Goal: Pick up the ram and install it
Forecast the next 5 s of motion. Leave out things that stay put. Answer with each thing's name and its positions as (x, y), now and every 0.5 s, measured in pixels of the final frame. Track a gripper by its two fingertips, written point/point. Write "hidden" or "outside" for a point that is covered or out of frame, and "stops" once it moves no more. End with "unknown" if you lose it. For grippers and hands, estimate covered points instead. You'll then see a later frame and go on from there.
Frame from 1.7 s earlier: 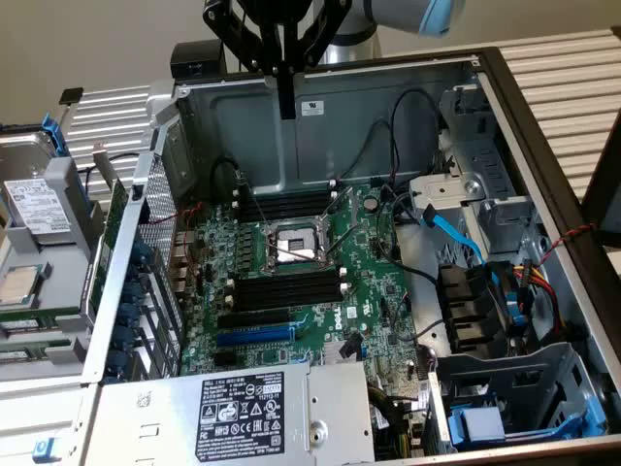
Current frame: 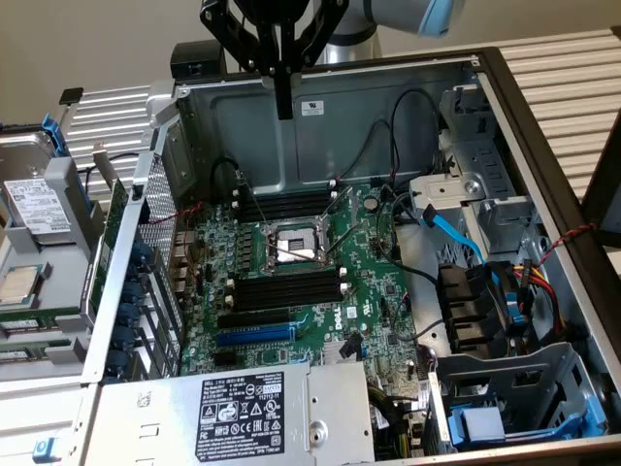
black robot gripper: (281, 119)/(289, 118) (265, 121)/(273, 120) (249, 123)/(257, 122) (233, 126)/(240, 125) (216, 128)/(223, 127) (196, 129)/(202, 129) (173, 132)/(180, 132) (149, 135)/(156, 134) (125, 138)/(133, 137) (101, 142)/(109, 141) (78, 147)/(86, 145)

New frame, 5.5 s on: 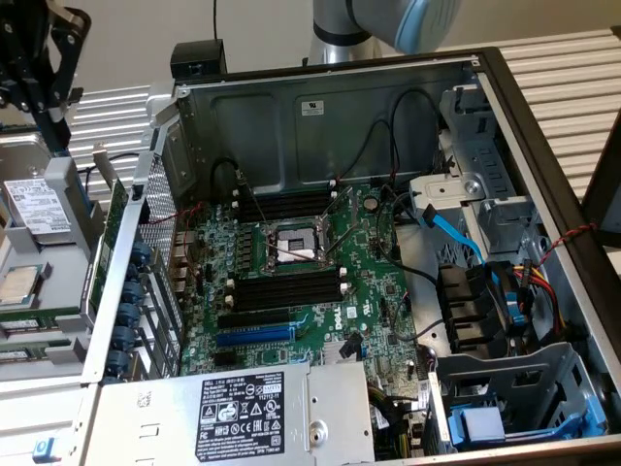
black robot gripper: (54, 151)/(62, 149) (29, 156)/(38, 155) (15, 159)/(23, 158) outside outside outside outside outside outside outside outside

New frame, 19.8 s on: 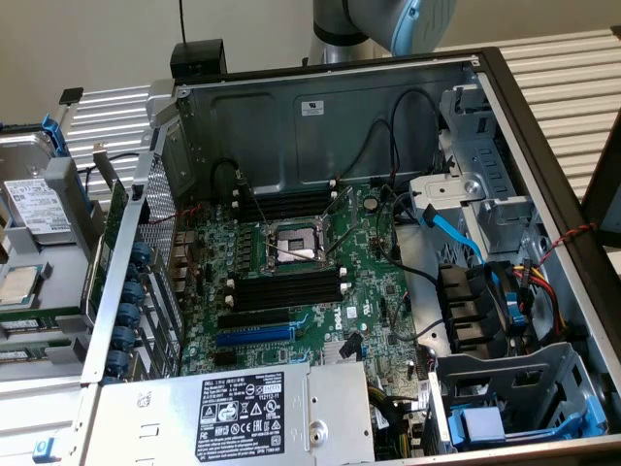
black robot gripper: outside (0, 300)/(8, 274) (0, 304)/(9, 277) (1, 308)/(11, 281) (2, 308)/(11, 281) (2, 309)/(12, 282) (2, 309)/(12, 282) (2, 310)/(12, 283) (3, 313)/(13, 285) (4, 317)/(14, 291) (4, 320)/(15, 294)

